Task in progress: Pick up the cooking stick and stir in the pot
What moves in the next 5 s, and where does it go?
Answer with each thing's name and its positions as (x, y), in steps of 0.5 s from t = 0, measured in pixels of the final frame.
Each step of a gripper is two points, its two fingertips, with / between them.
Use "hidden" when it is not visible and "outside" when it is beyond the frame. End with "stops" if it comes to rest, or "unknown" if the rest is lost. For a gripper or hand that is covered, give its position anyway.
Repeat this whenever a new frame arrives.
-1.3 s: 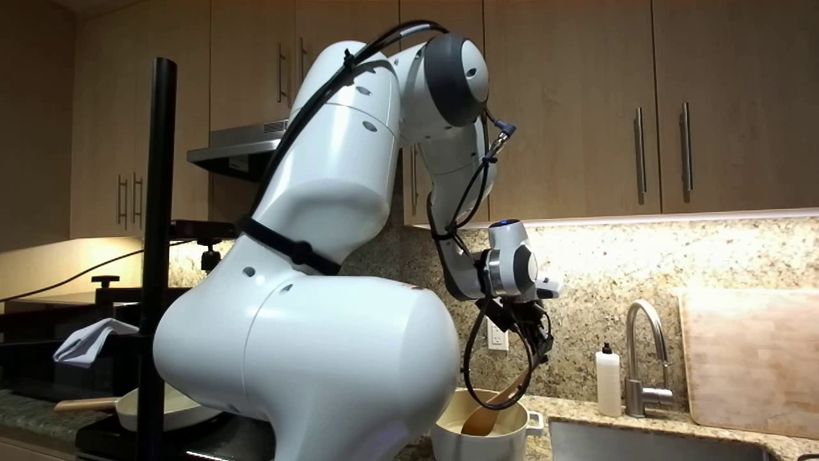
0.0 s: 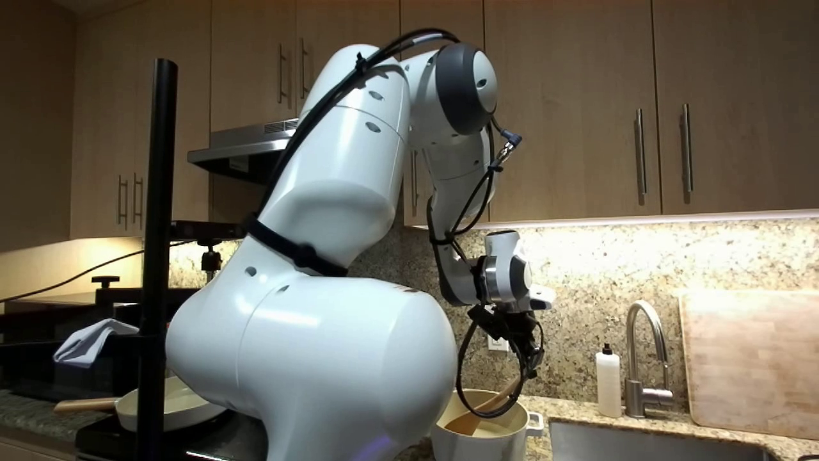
wooden cooking spoon: (485, 408) (500, 412) (505, 411) (494, 405) (487, 402) (487, 406) (503, 414) (511, 411) (499, 407) (486, 403) (478, 401)
gripper: (532, 378)/(527, 373) (553, 384)/(548, 379) (560, 372)/(554, 367) (545, 363)/(540, 359) (529, 368)/(524, 365) (532, 378)/(526, 374) (549, 390)/(543, 386) (565, 383)/(559, 378) (541, 367)/(536, 363) (521, 368)/(516, 365) (522, 369)/(516, 365)

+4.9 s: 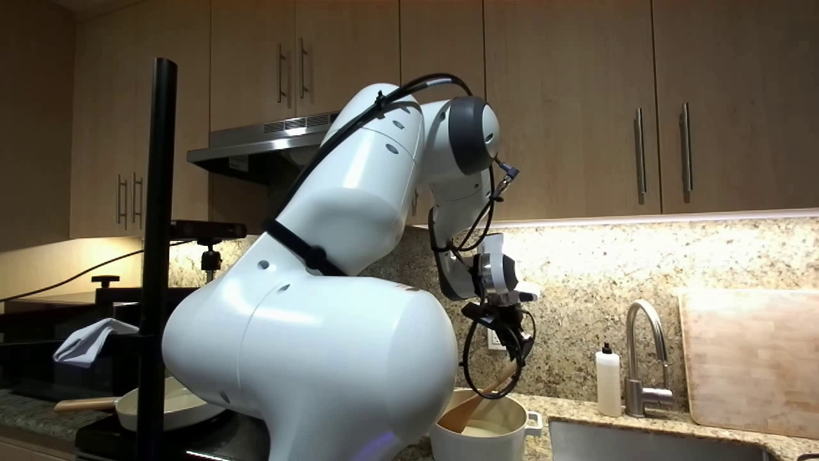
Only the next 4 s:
wooden cooking spoon: (476, 400) (483, 405) (486, 410) (485, 411) (491, 415) (496, 418) stops
gripper: (521, 368)/(516, 365) (529, 377)/(524, 373) (538, 386)/(533, 381) (540, 382)/(535, 377) (527, 371)/(523, 366) (510, 373)/(503, 364) (479, 382)/(461, 363) (506, 382)/(476, 363) (561, 401)/(514, 381)

